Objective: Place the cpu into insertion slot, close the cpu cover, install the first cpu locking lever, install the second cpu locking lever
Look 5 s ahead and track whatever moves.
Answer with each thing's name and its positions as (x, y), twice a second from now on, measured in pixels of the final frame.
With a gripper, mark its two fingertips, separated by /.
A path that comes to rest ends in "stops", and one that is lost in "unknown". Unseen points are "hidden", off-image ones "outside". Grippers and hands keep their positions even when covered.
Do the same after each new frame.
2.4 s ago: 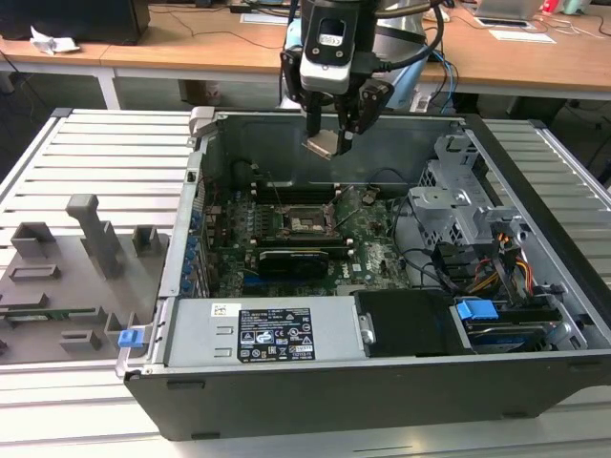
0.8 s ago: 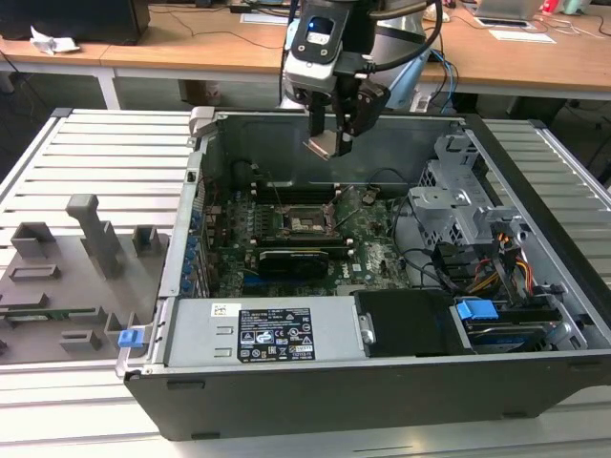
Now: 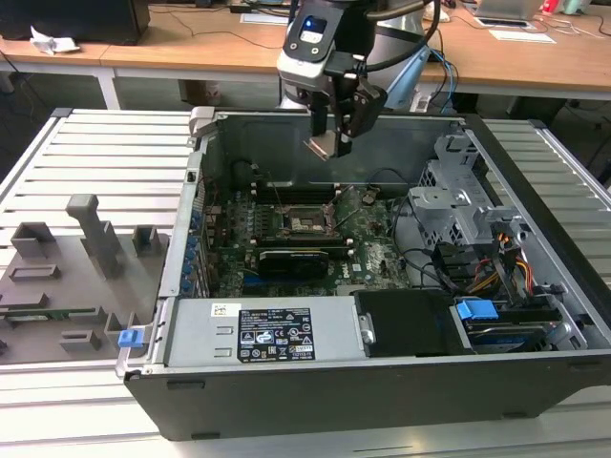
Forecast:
silver cpu chip: (327, 145) (328, 146) (328, 147) (329, 149) (329, 152) (328, 158) (327, 163) (327, 168) (326, 175) (325, 181) (322, 187)
gripper: (340, 157)/(320, 140) (340, 158)/(322, 140) (339, 160)/(324, 141) (338, 162)/(325, 142) (337, 165)/(326, 146) (335, 172)/(325, 152) (333, 176)/(325, 156) (331, 182)/(325, 161) (330, 189)/(324, 168) (329, 194)/(324, 174) (325, 200)/(321, 180)

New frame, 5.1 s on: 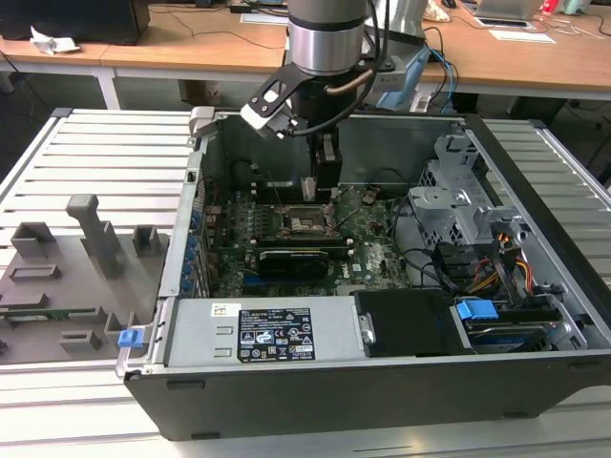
silver cpu chip: (320, 189) (317, 193) (316, 199) (314, 205) (314, 208) (313, 211) (312, 213) (311, 215) stops
gripper: (323, 202)/(319, 181) (320, 207)/(316, 187) (318, 212)/(315, 192) (316, 219)/(313, 199) (315, 223)/(311, 203) (314, 225)/(311, 205) (313, 226)/(310, 207) (312, 227)/(309, 208) stops

